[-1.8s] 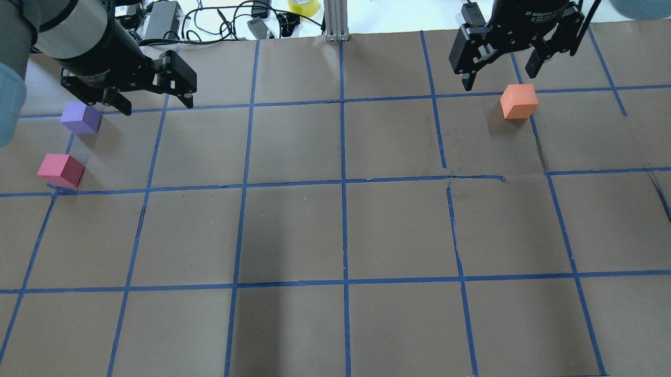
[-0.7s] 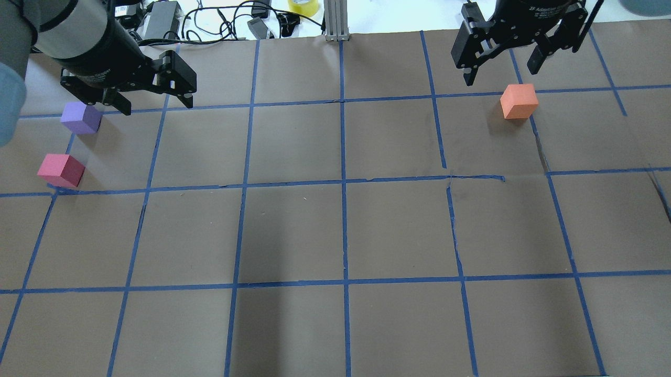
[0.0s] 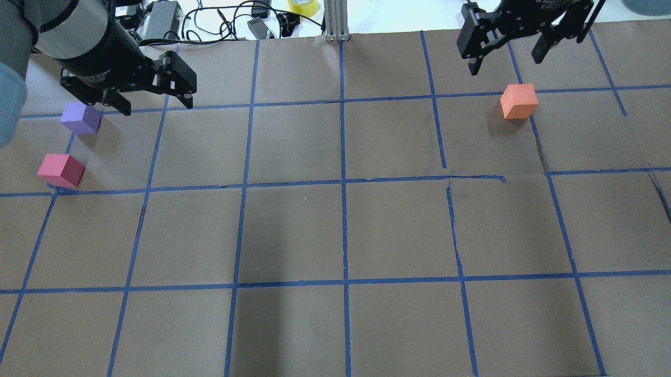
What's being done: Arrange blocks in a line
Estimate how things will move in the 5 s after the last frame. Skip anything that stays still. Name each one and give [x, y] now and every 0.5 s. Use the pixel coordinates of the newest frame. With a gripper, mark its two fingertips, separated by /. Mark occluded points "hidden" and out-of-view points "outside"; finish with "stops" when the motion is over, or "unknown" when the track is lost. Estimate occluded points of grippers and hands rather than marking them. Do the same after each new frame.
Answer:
orange block: [519, 102] [519, 102] [519, 102] [519, 102] [519, 102] [519, 102] [519, 102] [515, 96] [493, 93] [419, 98] [362, 113]
robot's right gripper: [474, 70]/[533, 59] [493, 59]/[548, 53] [493, 63]/[540, 59] [507, 77]/[549, 75] [508, 93]/[545, 91] [505, 98]/[541, 96] [505, 104]/[537, 102] [509, 105]/[531, 104] [493, 90]/[516, 88] [409, 93]/[432, 92] [344, 117]/[366, 119]

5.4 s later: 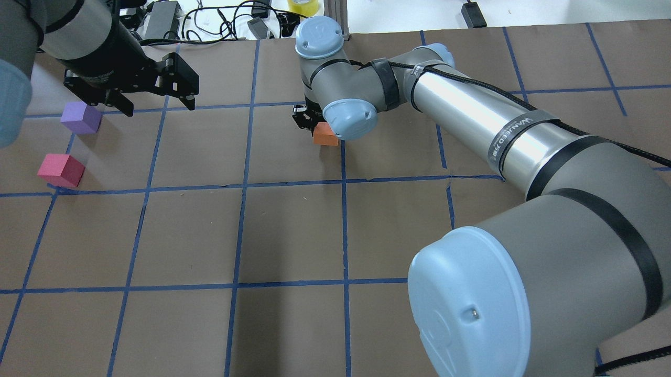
robot's left gripper: [135, 111]/[191, 105] [132, 115]/[189, 109] [134, 119]/[191, 113] [134, 119]/[191, 113] [133, 119]/[190, 113] [132, 119]/[189, 113] [141, 122]/[195, 116] [186, 115]/[231, 108] [257, 114]/[296, 109] [297, 125]/[334, 123] [305, 139]/[340, 136]
robot's right gripper: [317, 133]/[338, 134] [311, 141]/[333, 141] [313, 142]/[334, 142] [318, 145]/[339, 144] [318, 145]/[341, 144] [314, 128]/[350, 127] [359, 108]/[398, 107] [392, 101]/[432, 101] [414, 96]/[455, 94] [429, 90]/[470, 88] [435, 77]/[480, 76]

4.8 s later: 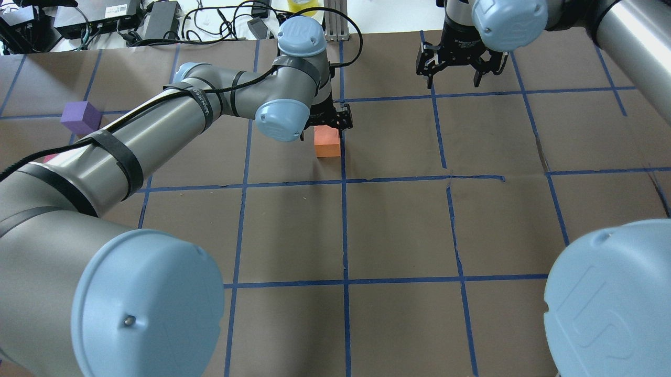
orange block: [327, 139] [327, 139] [327, 139] [327, 138] [273, 124] [209, 113] [132, 120] [65, 131] [52, 129] [57, 135] [64, 140]
robot's left gripper: [303, 135]/[338, 133] [309, 141]/[342, 138] [313, 144]/[342, 141] [317, 143]/[337, 140] [275, 127]/[295, 123] [204, 117]/[224, 113] [126, 124]/[147, 122] [62, 134]/[83, 134] [50, 133]/[71, 134] [54, 139]/[74, 139] [61, 145]/[81, 145]
robot's right gripper: [432, 85]/[475, 83] [446, 61]/[496, 60] [451, 67]/[505, 65] [458, 87]/[514, 85] [466, 101]/[524, 99] stops

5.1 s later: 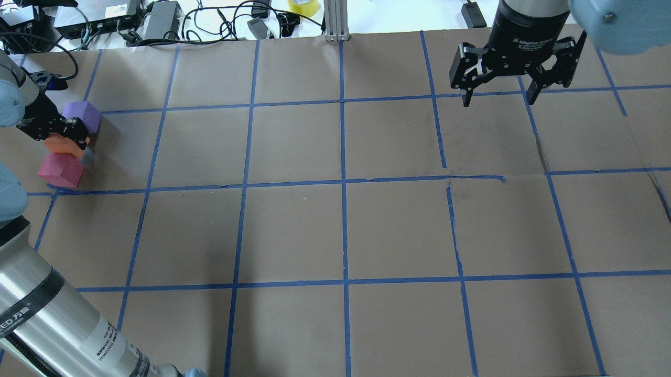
robot's left gripper: [63, 146]/[82, 146] [68, 150]/[87, 149] [65, 149]/[84, 149] [56, 152]/[75, 152] [58, 150]/[77, 150] [61, 149]/[79, 149] [64, 150]/[82, 150] [67, 149]/[84, 149] [68, 150]/[86, 150] [56, 147]/[85, 147] [25, 128]/[60, 129]

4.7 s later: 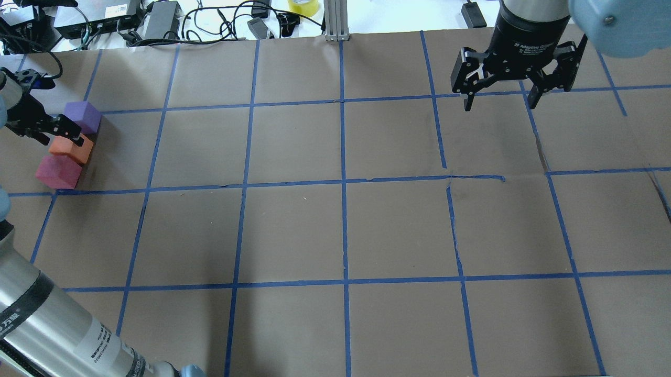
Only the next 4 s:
robot's left gripper: [48, 142]/[80, 143] [1, 120]/[39, 121] outside/[43, 100] [91, 85]/[149, 77] [150, 107]/[206, 107] [165, 108]/[219, 104] stops

